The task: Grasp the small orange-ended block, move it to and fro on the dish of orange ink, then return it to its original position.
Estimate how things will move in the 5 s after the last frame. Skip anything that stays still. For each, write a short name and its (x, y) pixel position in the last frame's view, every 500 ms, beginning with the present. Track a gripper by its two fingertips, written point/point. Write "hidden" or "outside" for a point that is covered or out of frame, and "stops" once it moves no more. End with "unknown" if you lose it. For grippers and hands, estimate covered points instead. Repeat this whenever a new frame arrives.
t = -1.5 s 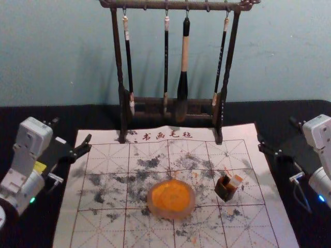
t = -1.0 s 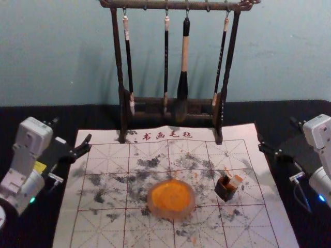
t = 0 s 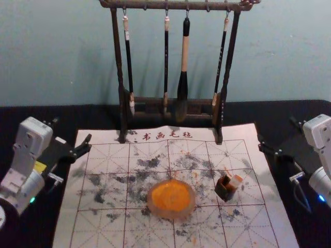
robot's right gripper: (261, 135)/(290, 118) (262, 133)/(292, 117) (257, 141)/(286, 121) (244, 174)/(266, 150) (235, 187)/(255, 164) (231, 190)/(250, 167) (230, 190)/(248, 167) (229, 190)/(248, 167) (229, 190)/(248, 167) (231, 187)/(245, 170) (237, 181)/(242, 176)

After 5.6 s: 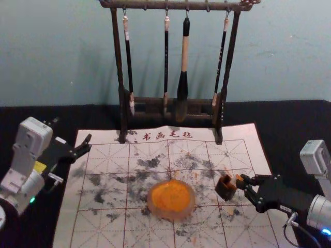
small orange-ended block: (232, 184) (232, 184) (233, 182) (234, 176) (228, 169) (213, 168) (194, 180) (185, 193) (181, 195) (178, 195) (176, 189)
robot's right gripper: (239, 180)/(241, 177) (239, 180)/(241, 177) (239, 178)/(241, 175) (242, 171)/(244, 168) (241, 161)/(243, 158) (219, 163)/(221, 159) (199, 176)/(200, 173) (189, 190)/(190, 186) (185, 194)/(186, 190) (181, 194)/(182, 190) (180, 184)/(181, 180)

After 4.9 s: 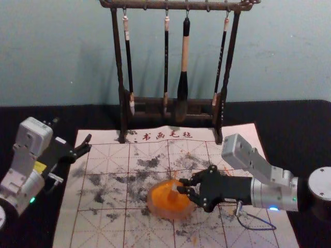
small orange-ended block: (175, 191) (178, 184) (187, 187) (183, 194) (179, 196) (181, 192) (183, 188) (181, 187) (178, 186) (175, 186) (178, 190)
robot's right gripper: (179, 186)/(180, 182) (184, 179)/(185, 175) (190, 182)/(191, 179) (188, 191)/(189, 187) (180, 193)/(181, 189) (180, 183)/(181, 179) (187, 183)/(188, 179) (192, 189)/(193, 185) (185, 194)/(186, 190) (181, 185)/(182, 181) (188, 182)/(189, 179)

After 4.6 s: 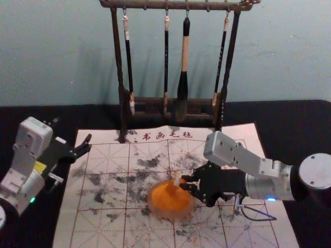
small orange-ended block: (174, 186) (179, 191) (185, 197) (182, 196) (178, 191) (184, 186) (194, 182) (210, 180) (226, 178) (238, 177) (236, 181)
robot's right gripper: (182, 183)/(183, 180) (190, 183)/(191, 179) (194, 193)/(194, 188) (185, 195)/(186, 191) (183, 189)/(184, 185) (189, 186)/(190, 181) (201, 179)/(202, 175) (226, 167)/(227, 163) (244, 170)/(246, 166) (245, 175)/(247, 171) (243, 180)/(245, 176)

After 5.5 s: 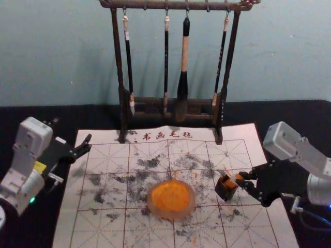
small orange-ended block: (233, 182) (229, 184) (228, 185) (226, 185) (226, 185) (226, 185) stops
robot's right gripper: (239, 179)/(240, 176) (233, 181)/(235, 177) (232, 184)/(233, 180) (230, 183)/(232, 180) (230, 183)/(232, 180) (230, 184)/(232, 180) (226, 191)/(233, 173) (224, 193)/(236, 162) (228, 151)/(251, 125) (268, 146)/(301, 134) (271, 150)/(304, 140)

